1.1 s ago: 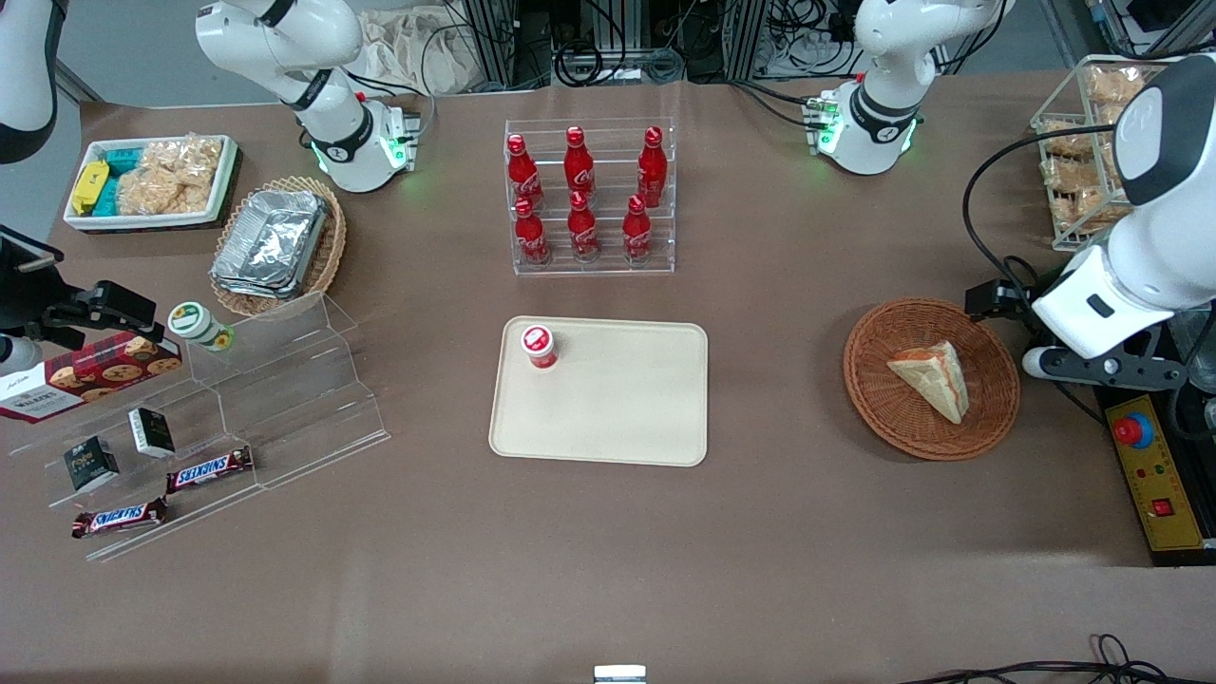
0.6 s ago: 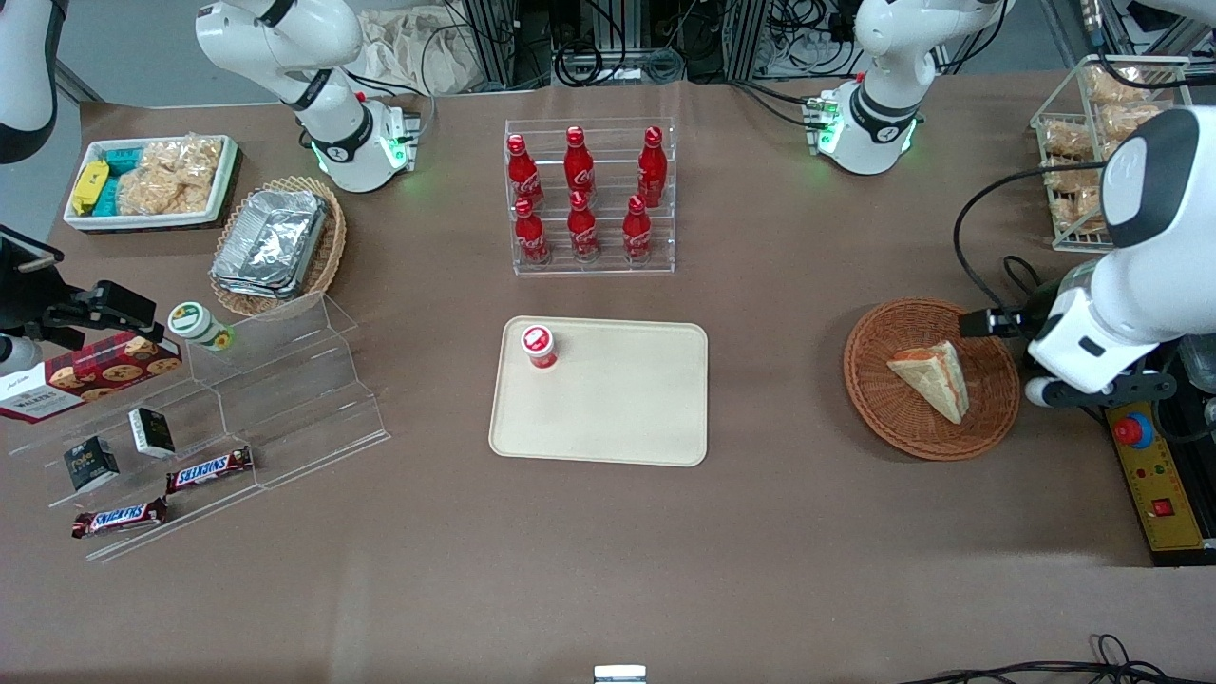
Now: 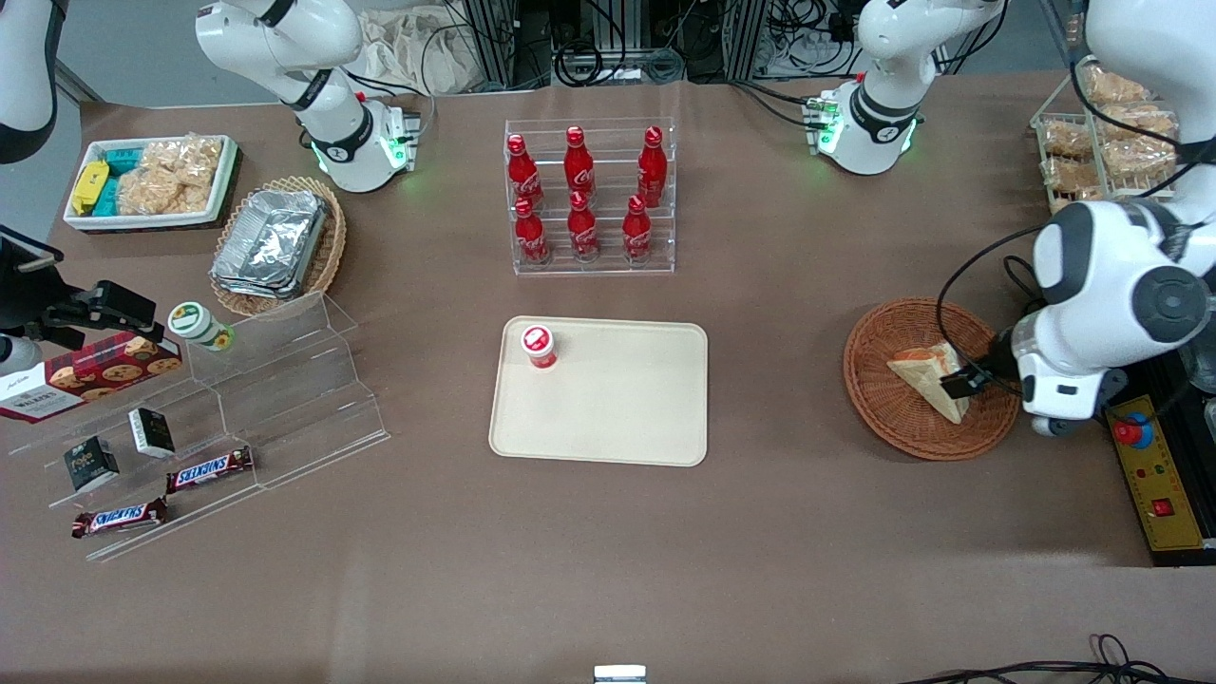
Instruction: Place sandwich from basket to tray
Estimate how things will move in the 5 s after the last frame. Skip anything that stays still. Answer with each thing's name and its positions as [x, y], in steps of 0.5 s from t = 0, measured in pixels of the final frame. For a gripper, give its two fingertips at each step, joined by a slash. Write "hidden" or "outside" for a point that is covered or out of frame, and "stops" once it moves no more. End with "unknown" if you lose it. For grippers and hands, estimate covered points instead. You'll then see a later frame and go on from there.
wrapped triangular sandwich: [933, 378] [933, 378] [908, 385] [883, 392] [857, 399] hidden hidden [671, 405] stops
right gripper: [1007, 386]/[1018, 407] [947, 377]/[960, 397] [915, 385]/[931, 395] [884, 395]/[903, 392] [853, 405]/[876, 389] [673, 401]/[696, 401] [664, 406]/[688, 406] [730, 421]/[764, 421] [798, 398]/[832, 397] [866, 375]/[899, 374] [920, 357]/[952, 355]

